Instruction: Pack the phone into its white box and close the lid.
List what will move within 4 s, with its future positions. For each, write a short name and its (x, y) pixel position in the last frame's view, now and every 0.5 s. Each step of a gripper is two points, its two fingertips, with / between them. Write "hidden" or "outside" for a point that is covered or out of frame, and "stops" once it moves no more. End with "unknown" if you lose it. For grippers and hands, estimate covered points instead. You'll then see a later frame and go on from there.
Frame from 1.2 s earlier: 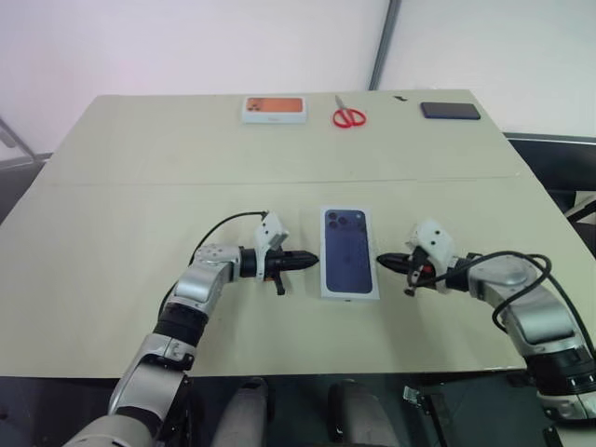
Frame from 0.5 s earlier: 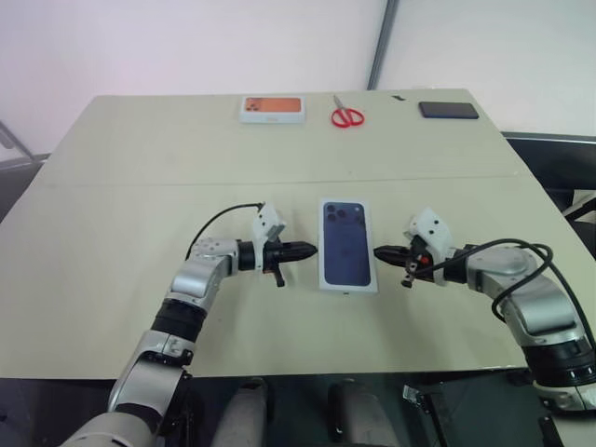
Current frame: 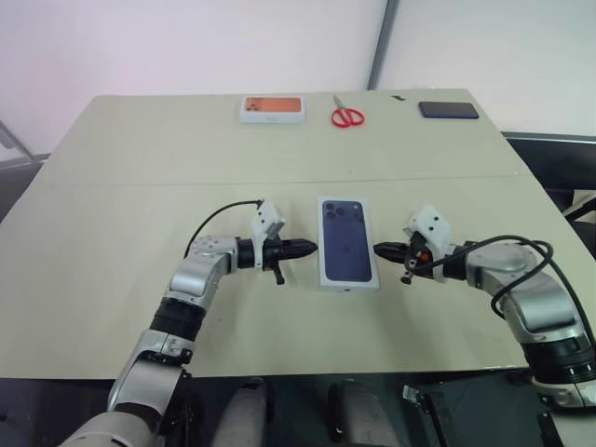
left gripper: (318, 246)/(317, 248) (316, 245)/(315, 247) (318, 247)/(317, 249) (313, 239)/(313, 242) (321, 220)/(320, 223) (327, 217)/(326, 221) (328, 214)/(329, 221) (299, 212)/(314, 230) (234, 213)/(255, 238)
right gripper: (373, 246)/(374, 249) (372, 244)/(372, 247) (374, 250)/(375, 254) (381, 244)/(382, 246) (379, 224)/(380, 226) (364, 220)/(364, 223) (353, 218)/(350, 222) (359, 219)/(348, 234) (387, 210)/(367, 239)

